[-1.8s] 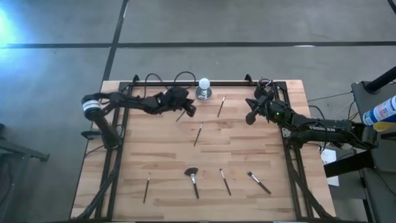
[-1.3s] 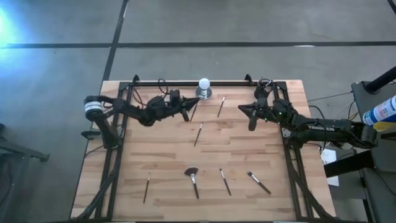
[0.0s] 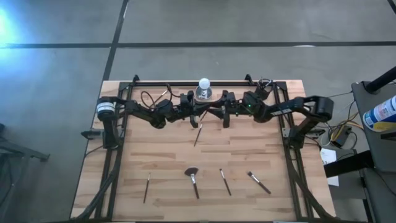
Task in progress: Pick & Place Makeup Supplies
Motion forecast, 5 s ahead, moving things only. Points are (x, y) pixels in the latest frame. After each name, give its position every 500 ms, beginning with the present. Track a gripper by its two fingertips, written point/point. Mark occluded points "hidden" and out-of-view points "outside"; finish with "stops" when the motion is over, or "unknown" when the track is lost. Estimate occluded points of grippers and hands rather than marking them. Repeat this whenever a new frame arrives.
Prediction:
thin black makeup brush: (205, 112) (210, 112) (235, 95) hidden hidden hidden hidden (263, 87) stops
robot's left gripper: (211, 103)/(211, 103) (211, 104)/(211, 104) (212, 107)/(212, 108) (210, 109)/(210, 110) (210, 110)/(210, 110) (210, 110)/(210, 110) (210, 110)/(210, 110) (210, 117)/(210, 117) (206, 124)/(206, 124) (174, 154)/(174, 154) (151, 172)/(154, 172)
robot's right gripper: (207, 109)/(207, 105) (210, 107)/(210, 107) (235, 91)/(235, 90) (262, 71)/(263, 70) (262, 71)/(262, 71) (260, 76)/(262, 75) (260, 80)/(262, 79) (250, 100)/(250, 100) (246, 112)/(246, 112) stops

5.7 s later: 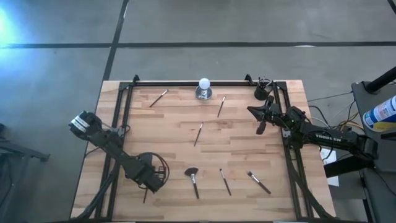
thin black makeup brush: (147, 188) hidden (184, 134) (206, 119) (211, 114) (205, 112) (204, 108) (206, 109) (226, 97) hidden hidden
robot's left gripper: (150, 174)/(150, 174) (165, 156)/(165, 156) (184, 121)/(184, 121) (207, 110)/(207, 110) (211, 103)/(211, 103) (204, 104)/(204, 104) (204, 102)/(204, 102) (202, 100)/(202, 100) (196, 101)/(196, 103) stops
robot's right gripper: (247, 108)/(247, 108) (247, 108)/(247, 108) (248, 100)/(248, 100) (235, 101)/(236, 101) (224, 103)/(224, 103) (213, 111)/(213, 107) (202, 108)/(203, 103) (202, 106)/(202, 105) (224, 91)/(224, 90) (260, 70)/(260, 70) (263, 70)/(264, 70)

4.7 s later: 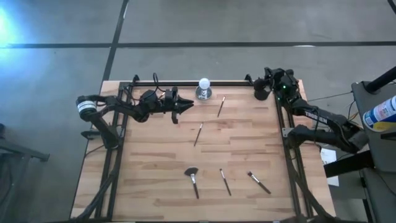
thick flat makeup brush: (259, 183) (259, 183) (259, 183) (259, 183) (259, 183) (259, 183) (259, 183) (259, 183) (256, 184) (242, 156) (227, 123)
robot's right gripper: (265, 69)/(265, 69) (262, 72)/(262, 72) (260, 75)/(263, 74) (258, 79)/(260, 78) (248, 98)/(248, 98) (244, 131)/(244, 131) (248, 166)/(251, 163) (248, 177)/(254, 172) (250, 176)/(251, 174) (238, 157)/(238, 156) (214, 118)/(214, 118)

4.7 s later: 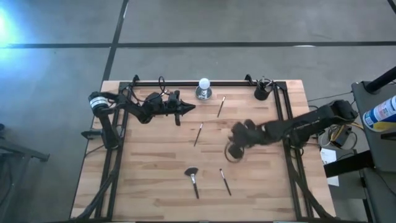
thick flat makeup brush: (235, 141) (222, 111) (221, 99) (228, 100) hidden hidden hidden hidden hidden hidden (265, 85)
robot's left gripper: (195, 106)/(195, 106) (195, 106)/(195, 106) (195, 105)/(195, 105) (199, 105)/(199, 105) (211, 105)/(212, 109) (212, 110)/(213, 114) (208, 111)/(208, 114) (207, 111)/(208, 114) (207, 111)/(207, 115) (207, 111)/(207, 115) (205, 118)/(206, 122)
robot's right gripper: (230, 139)/(230, 138) (212, 105)/(212, 104) (220, 93)/(220, 93) (234, 95)/(234, 94) (230, 99)/(230, 99) (227, 98)/(227, 98) (257, 69)/(258, 69) (271, 68)/(271, 68) (266, 75)/(267, 75) (265, 76)/(269, 76) (255, 89)/(256, 89)

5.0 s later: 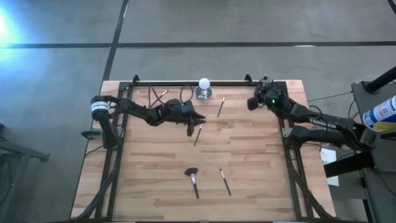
fan makeup brush: (194, 181) (194, 181) (195, 188) (197, 194) (199, 200) (200, 201) (200, 201) (200, 201) (200, 197) (190, 173) (192, 153)
robot's left gripper: (205, 118)/(206, 122) (197, 152)/(197, 153) (190, 169)/(192, 172) (195, 178)/(196, 182) (195, 185)/(196, 189) (194, 179)/(194, 179) (200, 183)/(200, 186) (200, 186)/(200, 192) (198, 187)/(198, 188) (187, 165)/(187, 165) (187, 147)/(187, 147)
robot's right gripper: (255, 89)/(256, 89) (248, 104)/(248, 104) (244, 123)/(244, 123) (246, 132)/(246, 132) (245, 133)/(245, 133) stops

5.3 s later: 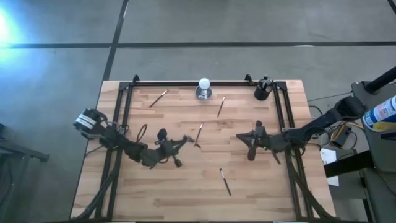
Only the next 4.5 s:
fan makeup brush: (192, 142) (196, 142) (197, 142) (197, 142) (199, 139) (218, 126) (243, 100) (254, 86) (259, 81) (263, 77)
robot's right gripper: (236, 136)/(236, 136) (216, 144)/(217, 140) (201, 146)/(204, 139) (194, 140)/(197, 135) (195, 138)/(196, 137) (212, 130)/(213, 129) (242, 99)/(243, 98) (262, 79)/(263, 79) (265, 74)/(266, 73) (261, 74)/(263, 74)

